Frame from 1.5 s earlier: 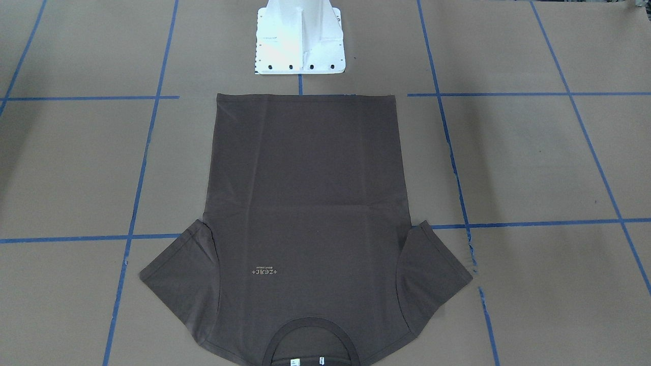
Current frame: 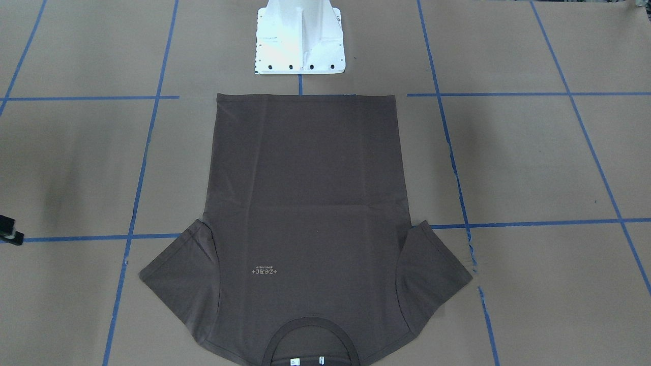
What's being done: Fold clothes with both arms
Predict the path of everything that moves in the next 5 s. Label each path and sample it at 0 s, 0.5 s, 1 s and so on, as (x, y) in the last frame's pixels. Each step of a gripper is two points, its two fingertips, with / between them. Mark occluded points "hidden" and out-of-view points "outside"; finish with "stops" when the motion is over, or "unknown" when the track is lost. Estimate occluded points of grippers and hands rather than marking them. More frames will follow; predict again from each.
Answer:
robot's right gripper: (16, 239)/outside (123, 285)/(79, 291) (159, 279)/(119, 284) (160, 277)/(121, 281) (165, 272)/(126, 277) (160, 273)/(134, 276) (155, 276)/(149, 276) (166, 276)/(166, 276) (218, 272)/(218, 272) (256, 263)/(255, 263) (266, 259)/(257, 262)

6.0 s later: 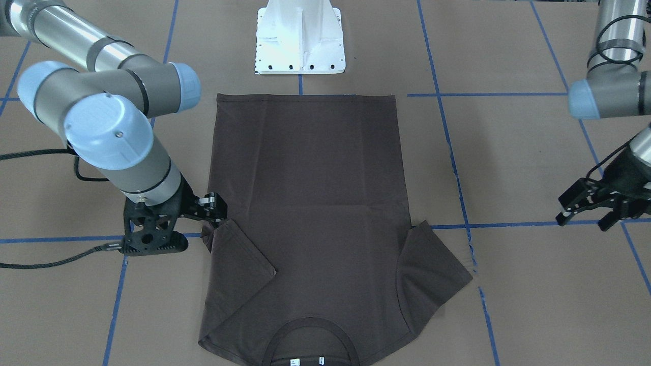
robot's left gripper: (599, 229)/(560, 223) (517, 248)/(480, 247) (488, 270)/(452, 270) (481, 279)/(446, 280) (480, 279)/(447, 281) (479, 280)/(448, 282) (472, 282)/(453, 283) (462, 283)/(459, 283) (440, 282)/(439, 282) (369, 284)/(368, 284) (351, 277)/(345, 278)
robot's right gripper: (216, 224)/(170, 228) (170, 183)/(124, 190) (163, 180)/(118, 188) (164, 179)/(120, 188) stops

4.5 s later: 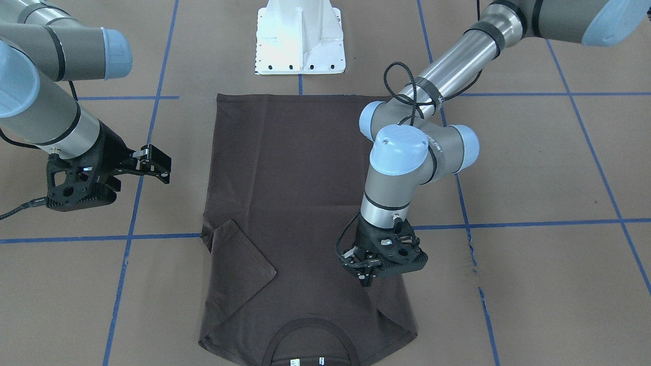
robot's left gripper: (366, 283)/(365, 284) (352, 277)/(343, 278) (362, 254)/(326, 254) (401, 199)/(363, 196) (423, 177)/(385, 173) stops
robot's right gripper: (167, 180)/(123, 187) (167, 180)/(123, 187) (171, 174)/(128, 179) (197, 138)/(162, 141) (238, 108)/(207, 108) (237, 105)/(207, 103) (235, 104)/(206, 101) (238, 98)/(209, 96) (232, 98)/(215, 97) (229, 97)/(220, 96) (227, 94)/(227, 94)

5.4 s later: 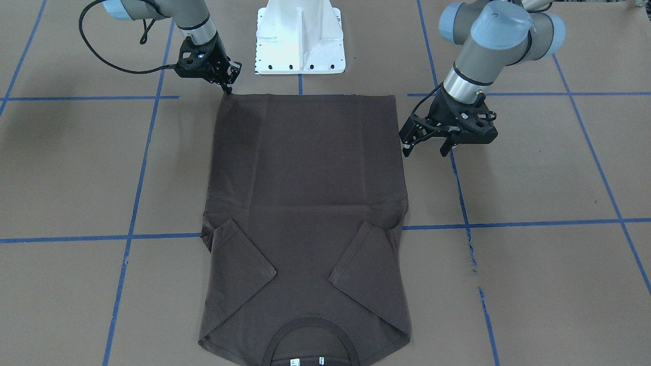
dark brown T-shirt: (306, 230) (306, 230) (306, 230) (306, 230) (306, 230) (306, 229) (306, 228) (308, 203) (311, 167) (313, 185) (315, 204)
robot's left gripper: (440, 155)/(406, 155) (432, 114)/(405, 120) (402, 99)/(378, 107) (399, 101)/(378, 109) (398, 102)/(381, 108) (390, 99)/(381, 103) (384, 95)/(383, 95) (371, 58)/(370, 58) (366, 26)/(366, 26) (385, 55)/(384, 55) (402, 125)/(401, 125)
robot's right gripper: (229, 93)/(229, 93) (229, 96)/(228, 96) (229, 97)/(228, 97) (229, 97)/(229, 97) (230, 97)/(229, 97) (230, 97)/(229, 97) (229, 96)/(228, 96) (224, 65)/(224, 65) (221, 39)/(220, 40) (215, 86)/(215, 86) (205, 160)/(204, 160)

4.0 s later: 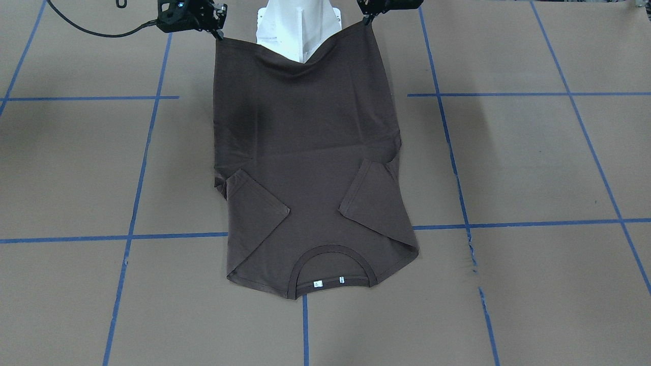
dark brown T-shirt: (311, 167) (313, 185) (315, 203) (316, 213) (316, 217) stops
robot's left gripper: (366, 25)/(365, 25) (384, 54)/(383, 54) (401, 122)/(400, 122) (432, 187)/(431, 187) (424, 216)/(423, 216) (433, 236)/(432, 236) (432, 238)/(431, 238) (440, 233)/(416, 239) (443, 228)/(410, 236) stops
robot's right gripper: (221, 39)/(221, 39) (215, 84)/(215, 84) (206, 157)/(205, 157) (205, 229)/(204, 229) (220, 260)/(219, 260) (224, 272)/(223, 272) (222, 275)/(221, 274) (233, 263)/(209, 260) (228, 194)/(195, 195) (231, 173)/(201, 174) (218, 178)/(215, 179)

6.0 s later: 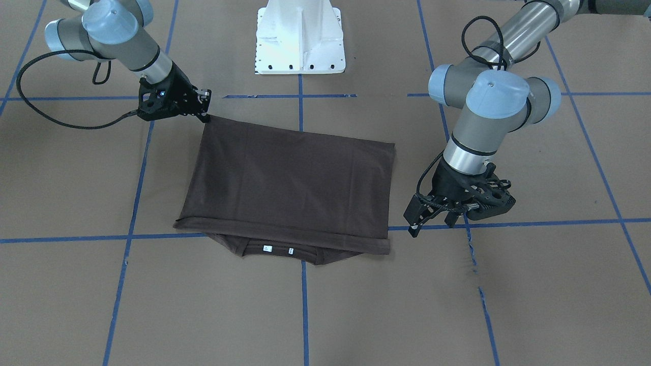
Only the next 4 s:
dark brown T-shirt: (291, 191) (276, 167) (260, 143) (257, 138) (257, 138) (257, 138) (257, 138) (259, 139) (275, 147)
robot's left gripper: (446, 226)/(413, 235) (448, 228)/(414, 236) (442, 222)/(409, 230) (392, 151)/(367, 162) (367, 113)/(349, 128) (367, 116)/(350, 130) (362, 121)/(353, 129) (358, 126)/(358, 127) (377, 150)/(377, 151)
robot's right gripper: (207, 119)/(207, 119) (206, 71)/(206, 71) (210, 53)/(199, 57) (217, 70)/(187, 80) (218, 75)/(188, 86) stops

